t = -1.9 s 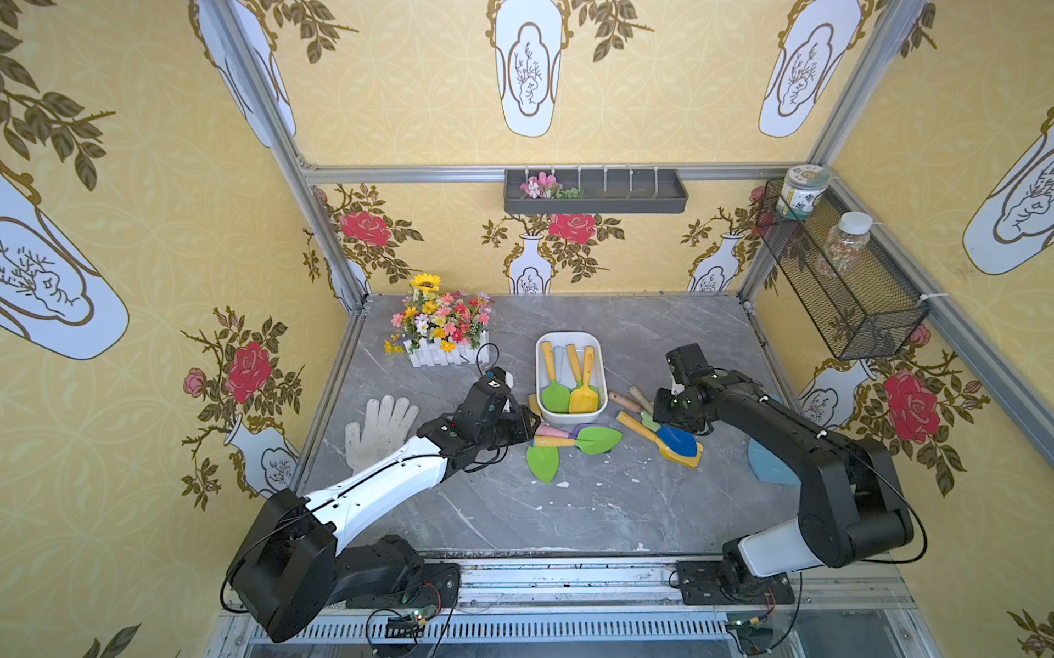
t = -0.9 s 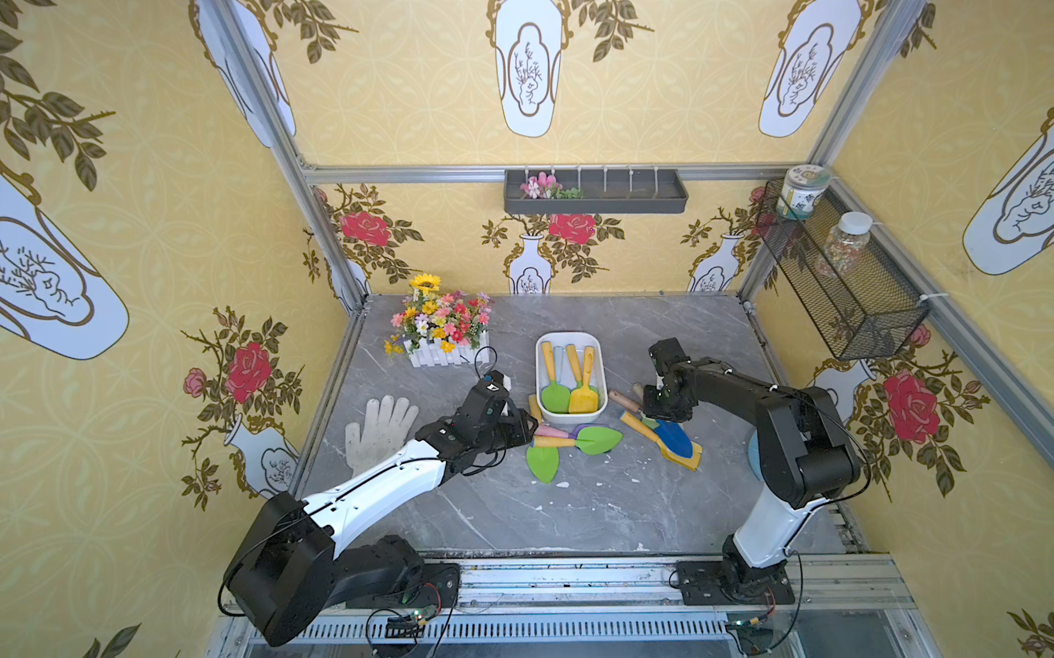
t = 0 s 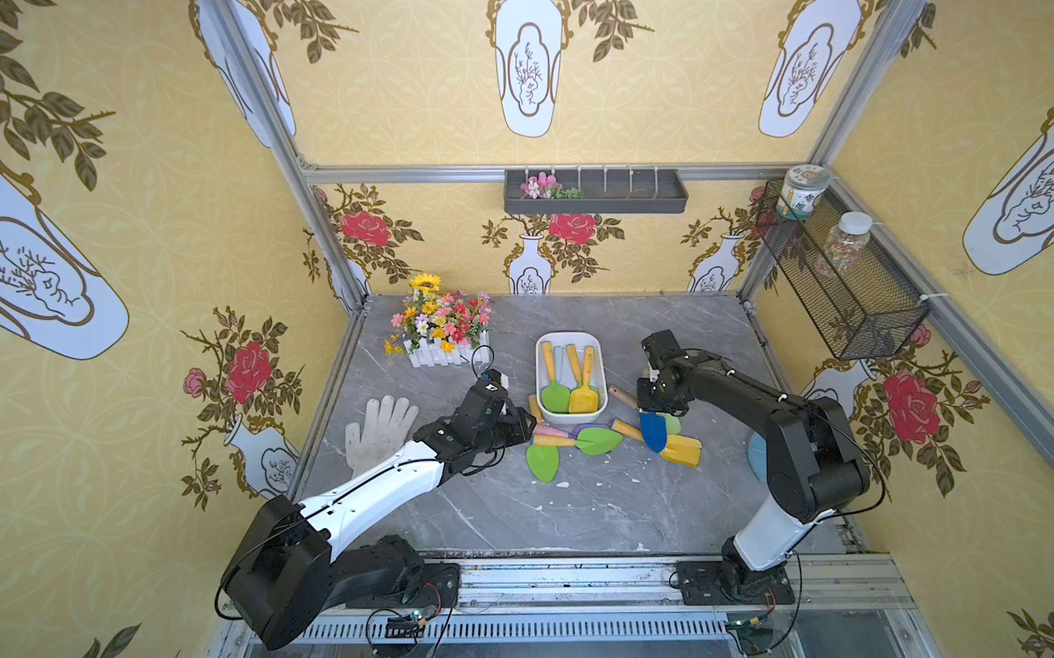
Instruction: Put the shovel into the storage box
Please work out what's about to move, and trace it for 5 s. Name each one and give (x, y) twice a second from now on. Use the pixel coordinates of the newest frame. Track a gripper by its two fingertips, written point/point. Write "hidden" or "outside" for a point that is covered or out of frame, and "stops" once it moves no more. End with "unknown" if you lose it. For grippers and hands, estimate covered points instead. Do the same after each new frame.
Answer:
blue shovel with wooden handle: (651, 419) (611, 394) (587, 381) (584, 379) (586, 377) (583, 380) stops
robot's right gripper: (646, 404)/(653, 405) (607, 377)/(615, 376) (580, 368)/(587, 367) (583, 368)/(590, 368) (584, 363)/(591, 363) (584, 370)/(594, 370) (581, 369)/(596, 369) (574, 389)/(592, 386) (574, 418)/(594, 413) (561, 439)/(579, 430) (553, 448)/(569, 437)

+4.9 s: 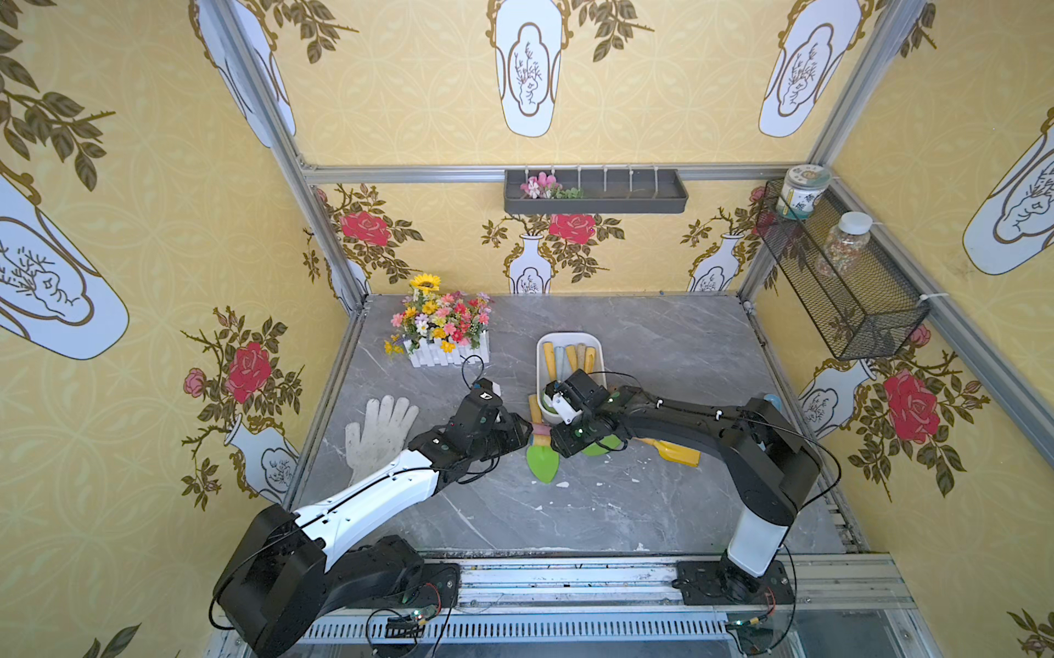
green shovel with yellow handle: (581, 441) (576, 443) (572, 448) (571, 457) (570, 461) (570, 456) (576, 435) (582, 401) (585, 373) stops
robot's right gripper: (554, 447)/(570, 437) (551, 450)/(566, 439) (553, 451)/(563, 443) (554, 458)/(565, 448) (555, 459)/(562, 451) (555, 451)/(561, 446) (561, 426)/(567, 422) (572, 386)/(579, 384) (577, 358)/(584, 357) (582, 352)/(589, 352) (585, 355)/(592, 355)

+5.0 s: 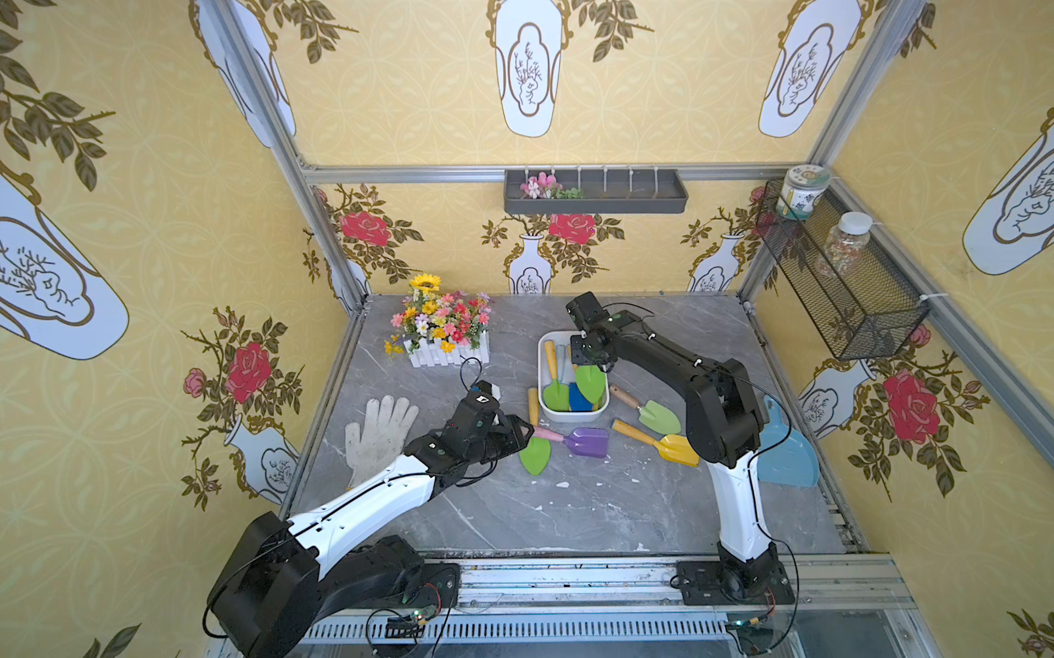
robot's right gripper: (585, 355)/(592, 355) (585, 360)/(593, 359) (585, 362)/(597, 361) (583, 360)/(600, 359) (583, 364)/(598, 363) (582, 366)/(593, 366) (583, 375)/(594, 374) (574, 374)/(593, 372) (579, 400)/(601, 394) (558, 434)/(576, 423) (546, 438)/(561, 428)

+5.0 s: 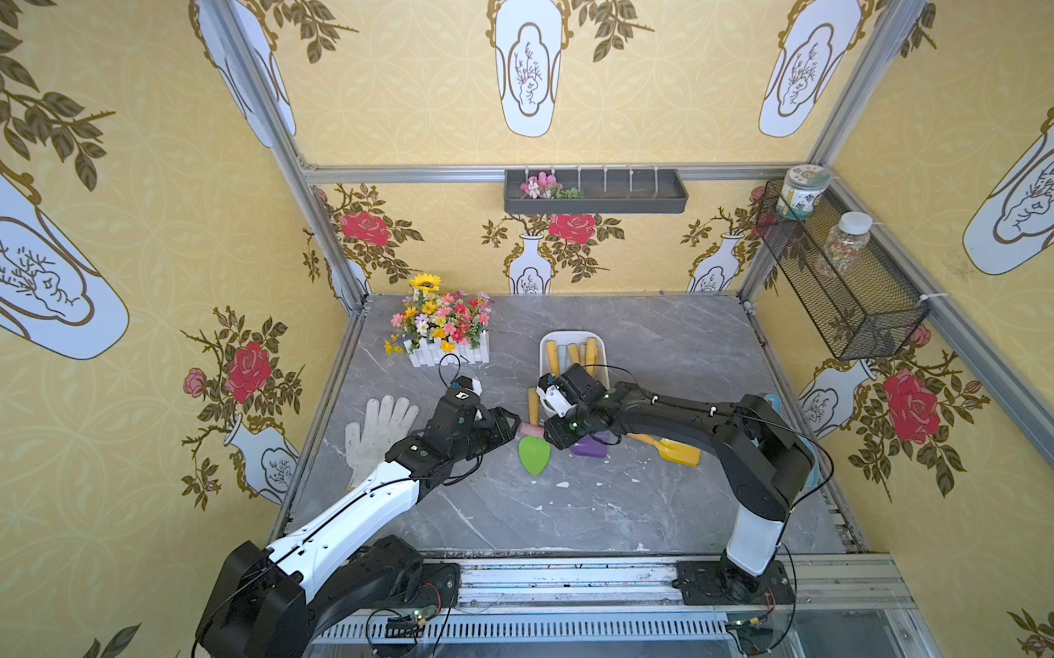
purple shovel with pink handle: (568, 439) (563, 444) (559, 449) (558, 449) (563, 443) (572, 414) (569, 383) (564, 373) (562, 378) stops
robot's right gripper: (546, 438)/(561, 428) (542, 444)/(555, 434) (539, 444)/(547, 436) (539, 442)/(545, 436) (545, 430)/(551, 425) (558, 399)/(565, 396) (558, 362)/(566, 360) (556, 355)/(564, 354) (559, 355)/(567, 354) (551, 360)/(564, 359) (551, 361)/(565, 360)

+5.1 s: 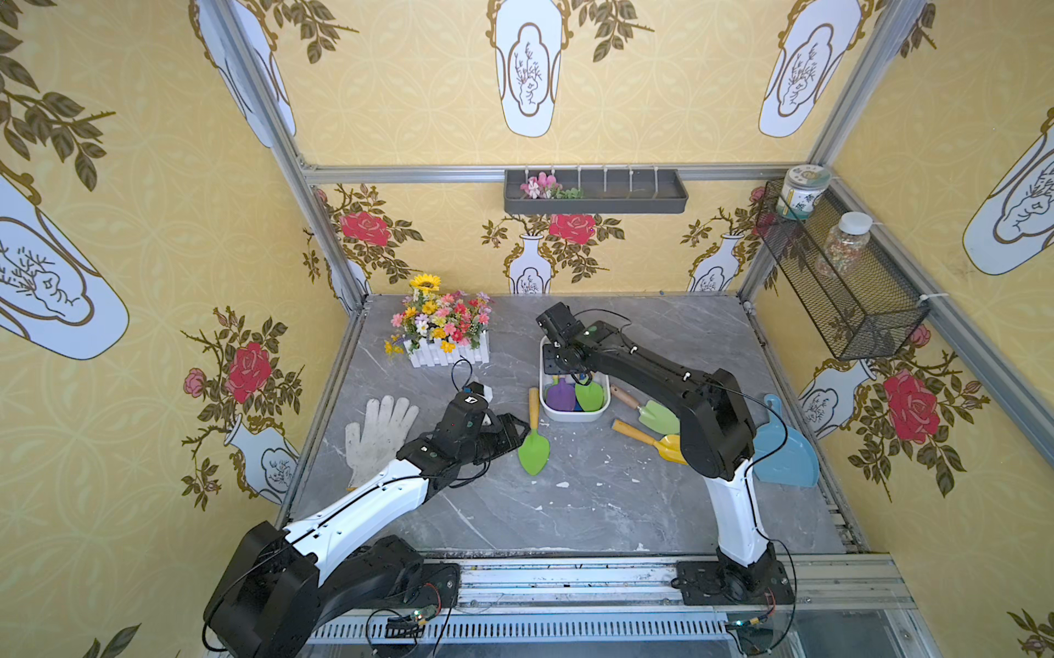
green shovel with yellow handle: (534, 436) (534, 436) (534, 436) (534, 436) (534, 436) (534, 436) (534, 433) (532, 434) (528, 430) (525, 423) (550, 387)
robot's left gripper: (516, 435)/(532, 427) (520, 432)/(534, 425) (527, 425)/(540, 420) (531, 420)/(543, 416) (533, 424)/(544, 421) (531, 426)/(540, 424) (531, 423)/(539, 422) (531, 420)/(538, 419) (518, 432)/(525, 430) (524, 408)/(531, 407) (549, 374)/(556, 373)
robot's right gripper: (552, 362)/(567, 361) (555, 384)/(571, 382) (571, 411)/(586, 409) (582, 428)/(597, 427) (588, 431)/(603, 430) stops

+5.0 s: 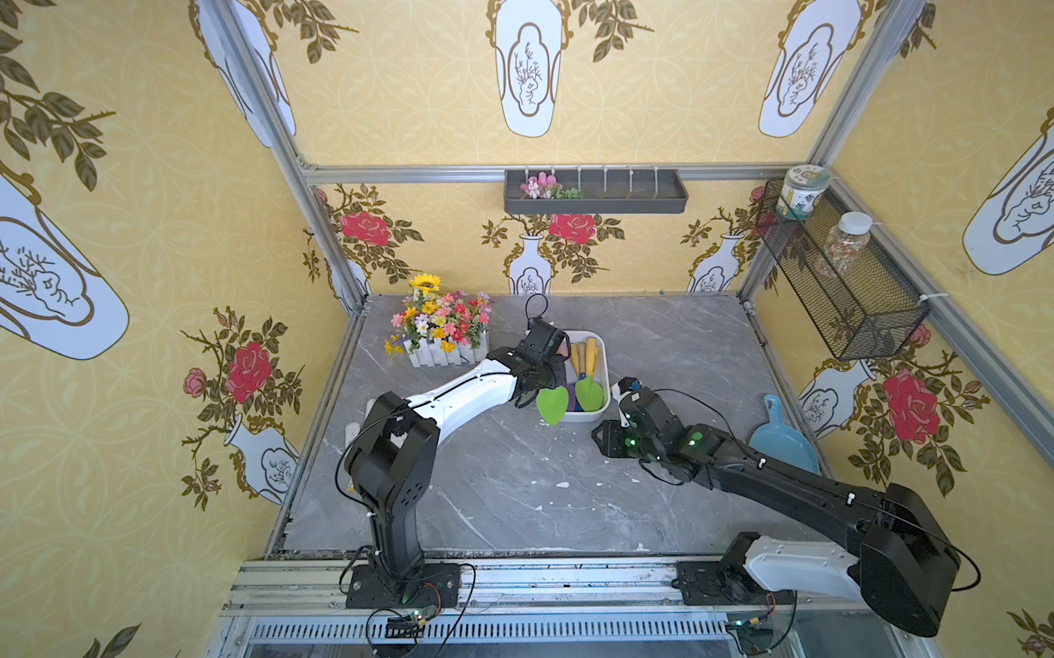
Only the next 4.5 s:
robot's left gripper: (550, 372)/(557, 371) (559, 359)/(567, 359) (557, 358)/(564, 358) (550, 355)/(563, 355) (541, 370)/(555, 369) (533, 394)/(548, 392) (527, 417)/(542, 414) (531, 429)/(546, 425) stops
robot's right gripper: (593, 434)/(608, 434) (597, 436)/(612, 437) (596, 437)/(612, 438) (593, 434)/(609, 434) (589, 424)/(608, 425) (592, 419)/(613, 420) (614, 409)/(638, 411) (636, 406)/(659, 411) (636, 421)/(662, 429) (630, 434)/(654, 440)

